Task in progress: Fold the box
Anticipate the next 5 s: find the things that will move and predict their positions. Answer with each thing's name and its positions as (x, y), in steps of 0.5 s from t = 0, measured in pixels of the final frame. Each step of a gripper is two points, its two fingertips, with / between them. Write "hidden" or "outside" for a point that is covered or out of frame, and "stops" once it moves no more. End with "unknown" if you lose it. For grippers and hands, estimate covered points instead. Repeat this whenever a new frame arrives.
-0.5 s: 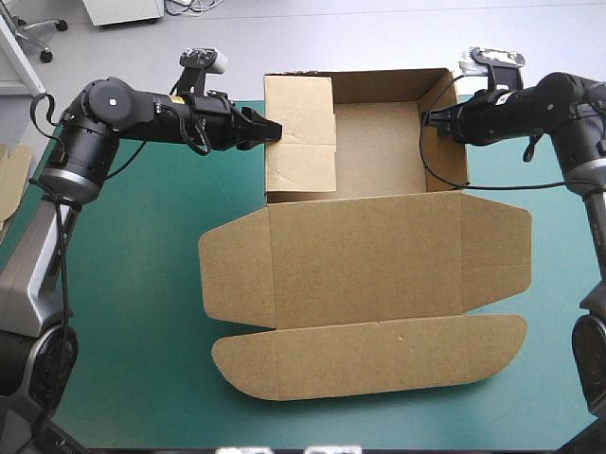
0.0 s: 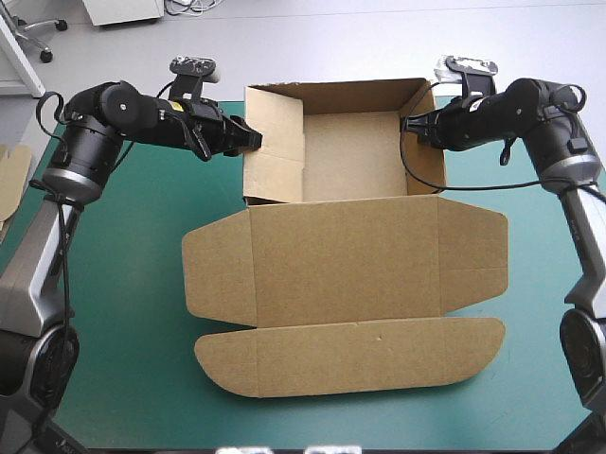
brown cardboard box: (345, 246) (339, 256) (333, 267) (329, 270) (325, 274) (320, 276) (311, 275) (308, 277) (305, 279) stops
left gripper: (261, 141)/(248, 149) (267, 149)/(250, 159) (273, 157)/(252, 168) (274, 163)/(251, 174) (275, 169)/(250, 180) (276, 174)/(248, 184) (275, 173)/(246, 183) (276, 175)/(246, 186) stops
right gripper: (401, 124)/(420, 140) (391, 132)/(412, 149) (381, 139)/(404, 157) (376, 146)/(401, 164) (371, 152)/(397, 170) (365, 157)/(393, 176) (357, 159)/(387, 179) (355, 162)/(385, 182) (352, 166)/(383, 186) stops

